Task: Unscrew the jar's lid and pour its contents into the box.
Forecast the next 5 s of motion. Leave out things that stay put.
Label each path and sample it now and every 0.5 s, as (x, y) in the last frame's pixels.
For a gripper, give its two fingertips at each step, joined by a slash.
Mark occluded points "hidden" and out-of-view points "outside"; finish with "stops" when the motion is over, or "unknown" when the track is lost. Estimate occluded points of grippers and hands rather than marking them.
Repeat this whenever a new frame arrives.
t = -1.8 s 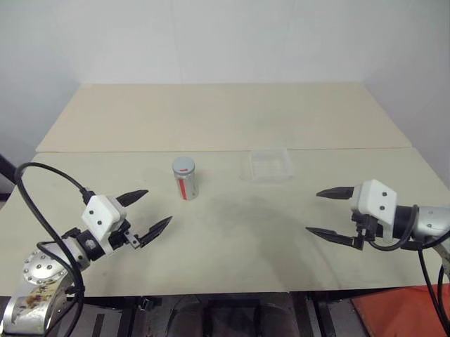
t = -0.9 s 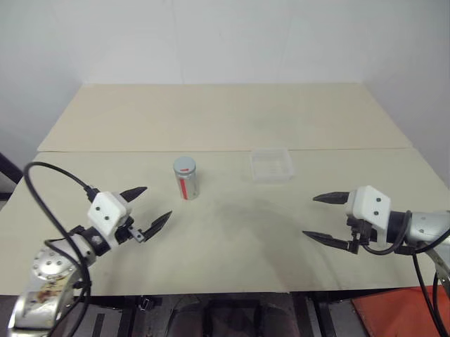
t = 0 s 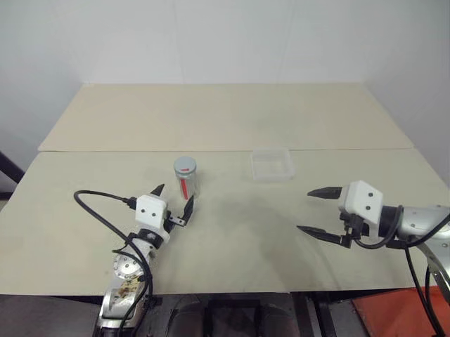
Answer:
silver jar with red stripe: (186, 181) (186, 181) (186, 181) (186, 181) (186, 179) (206, 181) (216, 188) (219, 190) (220, 192) (230, 207) (228, 204)
gray lid with red mark: (184, 165) (184, 165) (184, 165) (184, 165) (184, 161) (204, 165) (214, 171) (218, 173) (219, 178) (231, 192) (229, 191)
left gripper: (165, 183)/(193, 195) (173, 176)/(202, 185) (170, 170)/(200, 173) (176, 174)/(195, 174) (177, 171)/(196, 172) (198, 176)/(214, 190) (206, 183)/(226, 191) (209, 183)/(226, 194) (210, 186)/(228, 197) (221, 198)/(238, 214) (220, 197)/(238, 211)
right gripper: (307, 194)/(296, 226) (308, 194)/(297, 226) (311, 194)/(300, 225) (313, 193)/(300, 224) (283, 167)/(264, 194) (220, 158)/(197, 181) (218, 158)/(195, 182) (219, 160)/(200, 178) (217, 166)/(202, 185) (217, 184)/(221, 212) (232, 171)/(234, 203)

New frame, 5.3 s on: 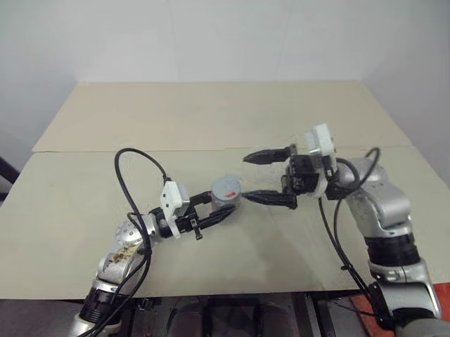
silver jar with red stripe: (226, 201) (221, 191) (220, 190) (220, 190) (222, 193) (224, 200) (222, 201) (223, 195) (224, 192) (223, 191) (218, 190)
gray lid with red mark: (226, 188) (221, 177) (221, 175) (220, 175) (223, 179) (225, 186) (223, 187) (224, 183) (224, 179) (223, 177) (218, 176)
left gripper: (218, 194)/(236, 207) (212, 184)/(229, 196) (211, 183)/(227, 195) (211, 183)/(227, 195) (214, 186)/(230, 199) (217, 193)/(234, 205) (215, 195)/(232, 207) (217, 191)/(233, 201) (214, 189)/(230, 203) (213, 187)/(229, 200) (210, 185)/(226, 195)
right gripper: (243, 160)/(240, 194) (238, 140)/(212, 165) (224, 153)/(198, 171) (222, 160)/(202, 175) (218, 165)/(207, 184) (210, 175)/(216, 200) (213, 174)/(218, 200) (234, 153)/(219, 184) (223, 158)/(197, 182) (227, 157)/(202, 179) (237, 163)/(214, 187)

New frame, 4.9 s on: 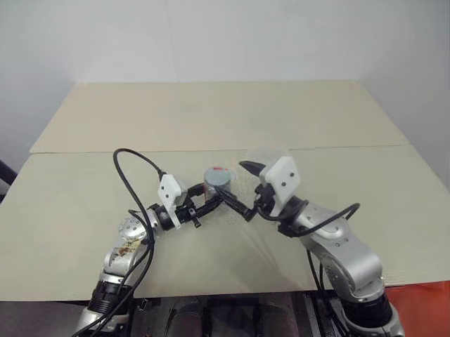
gray lid with red mark: (218, 176) (218, 177) (219, 178) (219, 178) (219, 177) (218, 177) (218, 178) (219, 181) (222, 183) (222, 183) (238, 168)
right gripper: (238, 163)/(214, 187) (232, 160)/(208, 184) (225, 157)/(201, 181) (221, 156)/(197, 179) (235, 163)/(210, 187) (252, 165)/(226, 186) (247, 183)/(228, 210) (233, 171)/(210, 195) (229, 168)/(206, 191) (225, 170)/(208, 190) (242, 157)/(224, 172)

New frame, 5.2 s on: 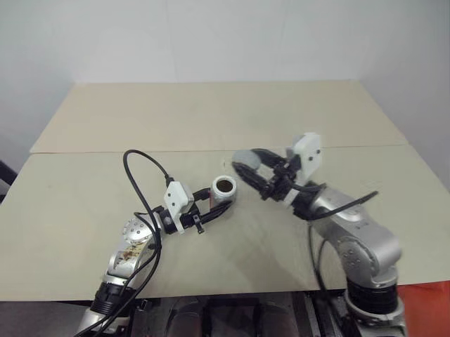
silver jar with red stripe: (223, 197) (220, 190) (224, 184) (243, 147) (265, 136) (266, 136) (243, 127) (216, 153) (210, 164) (210, 168) (210, 170)
gray lid with red mark: (246, 161) (312, 202) (318, 216) stops
left gripper: (216, 191)/(232, 201) (213, 185)/(230, 194) (217, 179)/(232, 189) (236, 143)/(246, 154) (266, 137)/(274, 136) (269, 139)/(277, 134) (237, 124)/(249, 131) (207, 148)/(224, 153) (198, 164)/(218, 171) (194, 176)/(217, 187) (186, 185)/(210, 200)
right gripper: (250, 150)/(232, 163) (318, 194)/(298, 201) (327, 200)/(303, 208) (337, 178)/(307, 186) (340, 187)/(309, 193) (345, 191)/(313, 195) (340, 190)/(308, 195) (326, 187)/(296, 197) (320, 186)/(290, 198) (316, 186)/(287, 198) (315, 190)/(289, 205)

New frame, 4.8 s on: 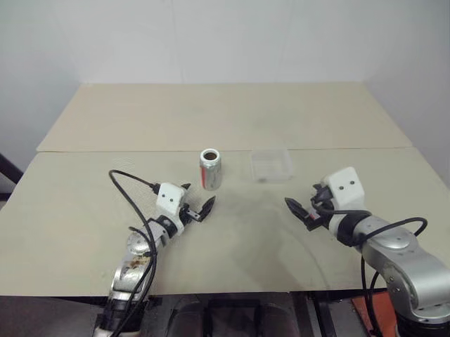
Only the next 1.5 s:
left gripper: (191, 183)/(216, 196) (183, 190)/(204, 210) (178, 200)/(194, 228) (174, 208)/(188, 238)
right gripper: (313, 185)/(285, 198) (324, 198)/(302, 219) (340, 211)/(324, 243) (343, 217)/(331, 252)

